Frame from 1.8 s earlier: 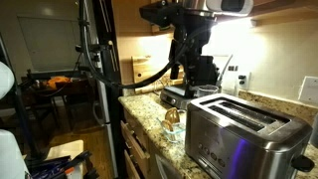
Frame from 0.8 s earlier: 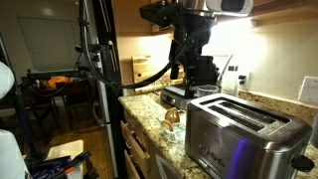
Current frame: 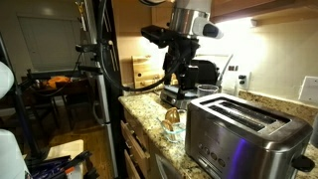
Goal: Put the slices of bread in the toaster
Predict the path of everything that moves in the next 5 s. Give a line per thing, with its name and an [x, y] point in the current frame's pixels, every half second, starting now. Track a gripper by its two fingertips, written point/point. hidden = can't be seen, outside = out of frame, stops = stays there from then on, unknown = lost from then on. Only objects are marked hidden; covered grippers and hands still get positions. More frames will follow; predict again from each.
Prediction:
gripper: [179, 100]/[167, 86] [174, 105]/[163, 94] [172, 106]/[161, 96] [170, 108]/[160, 98] [169, 109]/[159, 100] [170, 111]/[160, 102] [173, 114]/[163, 104] [175, 115]/[165, 106] [178, 116]/[168, 107] [179, 114]/[172, 108] [180, 114]/[174, 109]

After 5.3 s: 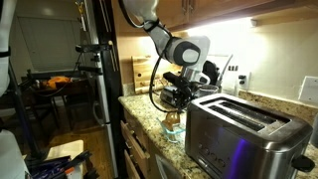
slice of toasted bread: [173, 119] [174, 117] [176, 115] [178, 106] [182, 97] [186, 92] [191, 87] [198, 84] [207, 80] [216, 76] [227, 78]
gripper: [179, 114]/[176, 111] [180, 113]/[178, 111] [182, 110]/[180, 108] [184, 102]/[182, 101] [189, 91]/[188, 90] [191, 86]/[190, 84] [197, 81]/[196, 79] [204, 76]/[203, 75] [213, 75]/[212, 73] [223, 66]/[223, 64] [234, 66]/[234, 64]

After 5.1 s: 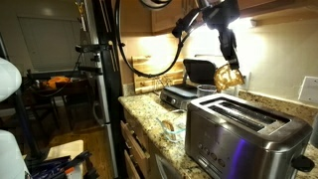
slice of toasted bread: [228, 78] [234, 87] [234, 91] [235, 92] [236, 93] [238, 94] [240, 100] hidden hidden hidden hidden
gripper: [236, 68]/[236, 66] [241, 78]/[242, 75] [240, 81]/[242, 78] [240, 82]/[242, 79] [241, 84]/[242, 81] [244, 85]/[246, 82] [245, 91]/[247, 88] [242, 97]/[247, 87] [237, 95]/[246, 77] [228, 93]/[237, 75] [216, 96]/[225, 79]

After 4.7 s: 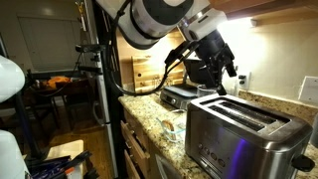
gripper: [223, 94]/[233, 77] [211, 95]/[221, 79] [187, 91]/[199, 78] [171, 94]/[185, 83] [163, 98]/[178, 87] [161, 101]/[176, 90] [159, 104]/[175, 94] [158, 109]/[174, 99] [155, 114]/[172, 105] [154, 119]/[171, 110] [153, 122]/[170, 113]

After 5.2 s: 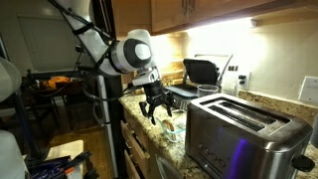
slice of toasted bread: [168, 128] [168, 128] [168, 128] [169, 128] [169, 128] [170, 128] [172, 125] [173, 119] [173, 112] [173, 106] [175, 100]
gripper: [154, 122]/[169, 115] [158, 122]/[168, 117] [158, 122]/[169, 117] [160, 123]/[171, 118] [162, 124]/[170, 120] [166, 123]/[169, 122] [169, 120]/[172, 119] [171, 116]/[173, 114] [170, 108]/[173, 106] [169, 99]/[172, 97] [170, 94]/[173, 92]

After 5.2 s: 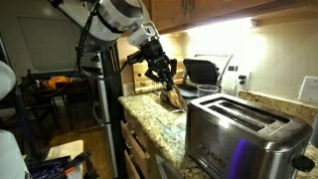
slice of toasted bread: [176, 97] [180, 88] [183, 87] [187, 85] [191, 84] [196, 84] [200, 87] [204, 91] [209, 92] [214, 93] [218, 98]
gripper: [171, 90]/[173, 88] [174, 80]/[176, 78] [176, 79]/[179, 77] [179, 77]/[182, 76] [183, 74]/[187, 73] [187, 73]/[190, 71] [191, 79]/[194, 77] [195, 82]/[198, 80] [199, 82]/[203, 80] [204, 84]/[208, 82] [209, 88]/[212, 87]

